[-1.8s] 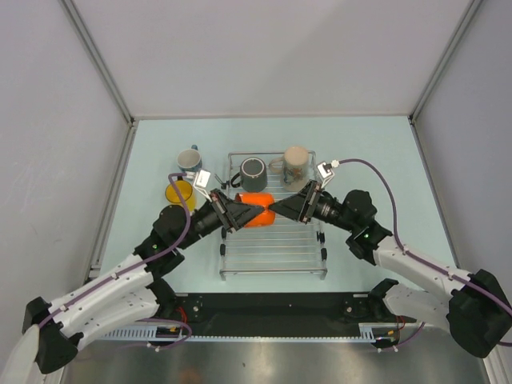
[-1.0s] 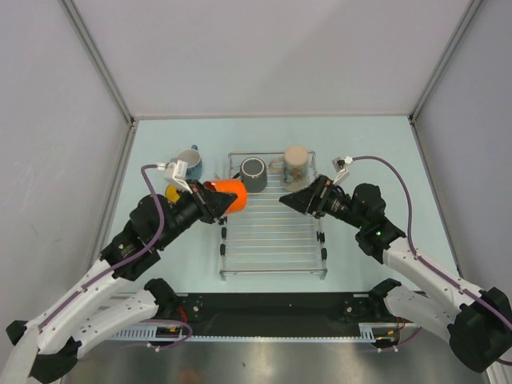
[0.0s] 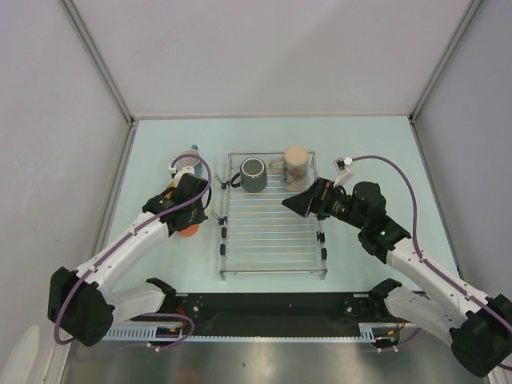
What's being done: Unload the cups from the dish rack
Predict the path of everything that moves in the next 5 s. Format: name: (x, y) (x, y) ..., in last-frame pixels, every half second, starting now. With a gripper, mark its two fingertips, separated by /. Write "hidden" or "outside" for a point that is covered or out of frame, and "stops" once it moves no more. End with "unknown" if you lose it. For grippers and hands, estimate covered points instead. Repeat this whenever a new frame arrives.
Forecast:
robot's left gripper: (195, 216)/(197, 215) (199, 217)/(200, 217) (198, 220)/(200, 219) (195, 219)/(203, 217) (186, 193)/(202, 188) (186, 195)/(204, 190) (182, 195)/(202, 190) (183, 197)/(204, 192) stops
robot's right gripper: (284, 201)/(298, 202) (285, 200)/(299, 201) (285, 200)/(299, 201) (285, 201)/(299, 203) (282, 195)/(298, 196) (245, 188)/(270, 181) (242, 181)/(267, 172) (245, 173)/(270, 164) (247, 169)/(272, 162) (245, 171)/(270, 165) (245, 178)/(267, 172)

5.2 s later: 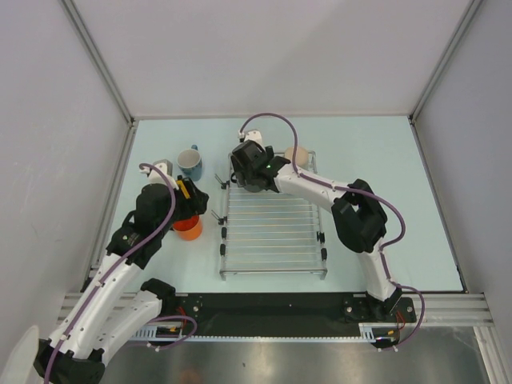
dark grey mug: (253, 174) (254, 178) (258, 176) (265, 167) (271, 161) (267, 166) (260, 170) (253, 174) (250, 175) (248, 175) (238, 176)
robot's left gripper: (186, 200)/(207, 195) (187, 200)/(208, 196) (190, 200)/(209, 196) (199, 193)/(217, 188) (223, 182)/(235, 181) (238, 180)/(244, 184) (250, 183)/(256, 188) (257, 184)/(263, 190) (263, 185)/(263, 186) (260, 183)/(261, 184) (248, 184)/(250, 184)
robot's right gripper: (245, 179)/(267, 173) (246, 182)/(269, 175) (250, 182)/(274, 174) (248, 168)/(274, 164) (271, 160)/(284, 164) (271, 162)/(273, 168) (263, 168)/(264, 173) (257, 173)/(258, 178) (254, 174)/(254, 182) (254, 173)/(255, 180) (263, 169)/(271, 173)

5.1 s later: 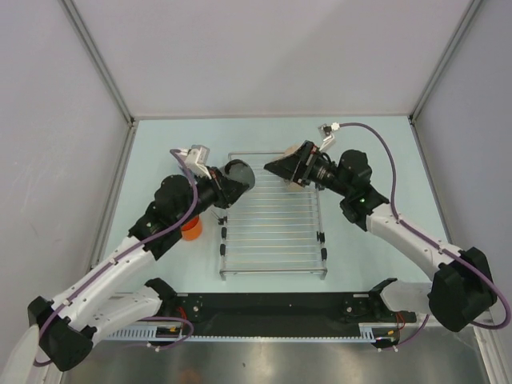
dark grey mug: (237, 176) hidden hidden (150, 164) (155, 170) stops
robot's left gripper: (245, 183)/(247, 183) (188, 137)/(190, 136) (150, 155)/(152, 153) (162, 168)/(164, 167) (167, 169)/(168, 168) (166, 170)/(168, 169) (160, 167)/(171, 160) (150, 145)/(167, 132) (165, 151)/(183, 137) (210, 164)/(232, 157) (262, 166)/(285, 166)
robot's right gripper: (266, 165)/(275, 169) (280, 167)/(299, 170) (286, 174)/(308, 176) (286, 180)/(310, 181) (284, 183)/(308, 185) (284, 183)/(307, 186) (283, 184)/(306, 186) (284, 178)/(309, 179) (289, 165)/(316, 165) (291, 162)/(320, 163) (313, 149)/(344, 155)

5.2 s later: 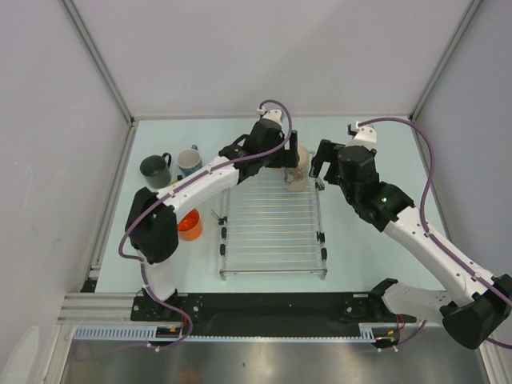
tall beige patterned mug: (294, 168) (295, 169) (298, 171) (301, 173) (301, 173) (302, 173) (302, 173) (301, 171) (300, 171) (295, 169) (286, 159)
robot's left gripper: (274, 157)/(298, 158) (271, 140)/(296, 141) (269, 148)/(295, 149) (278, 149)/(306, 152) (286, 159)/(313, 163) (291, 160)/(319, 164) (292, 166)/(319, 171) (291, 169)/(316, 174) (291, 168)/(315, 173) (280, 168)/(304, 173) (270, 154)/(294, 156)
robot's right gripper: (314, 159)/(344, 164) (314, 166)/(344, 170) (315, 166)/(344, 171) (316, 167)/(345, 172) (316, 166)/(346, 172) (316, 168)/(345, 173) (316, 168)/(345, 173) (316, 168)/(345, 174) (316, 169)/(345, 174) (317, 168)/(346, 174) (322, 166)/(351, 173)

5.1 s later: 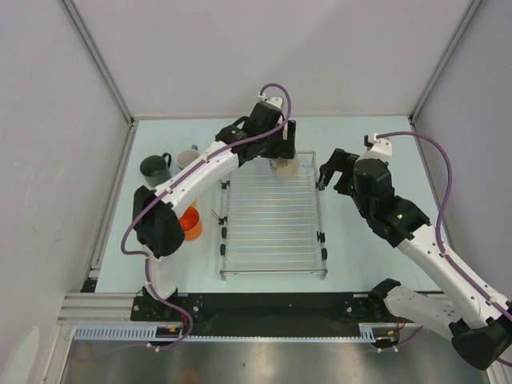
tall beige patterned mug: (284, 156) (285, 160) (284, 169) (283, 172) (282, 171) (282, 170) (282, 170) (280, 165) (284, 154) (286, 155) (291, 169)
robot's left gripper: (270, 150)/(294, 152) (264, 158)/(282, 154) (274, 170)/(280, 165) (276, 170)/(275, 168) (277, 172)/(276, 169) (283, 181)/(283, 179) (283, 182)/(284, 180) (270, 164)/(276, 159) (273, 153)/(278, 147) (276, 153)/(280, 148) (284, 171)/(288, 167)
robot's right gripper: (323, 166)/(352, 174) (324, 166)/(349, 175) (318, 163)/(336, 170) (308, 164)/(318, 169) (298, 159)/(304, 164) (291, 164)/(301, 168) (296, 163)/(308, 165) (313, 153)/(326, 155) (308, 159)/(318, 163) (301, 157)/(310, 162) (294, 157)/(297, 160)

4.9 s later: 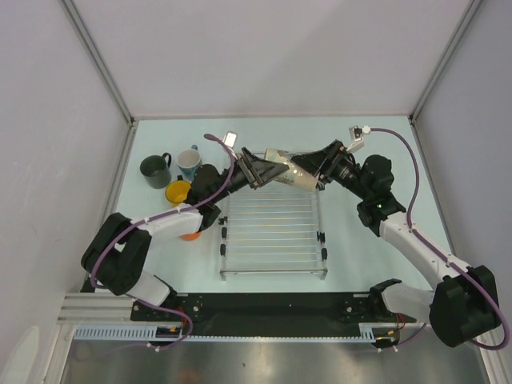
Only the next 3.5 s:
tall beige patterned mug: (291, 170) (292, 167) (304, 165) (338, 160) (360, 155) (363, 160) (362, 168) (362, 170)
robot's left gripper: (284, 170)/(288, 166) (286, 172)/(287, 168) (282, 176)/(284, 170) (244, 160)/(258, 155) (220, 180)/(242, 172) (216, 189)/(238, 180) stops
robot's right gripper: (293, 157)/(299, 161) (295, 157)/(296, 158) (297, 159)/(299, 160) (340, 151)/(344, 153) (357, 137)/(361, 139) (356, 150)/(360, 151) (354, 158)/(357, 160) (351, 161)/(357, 165)

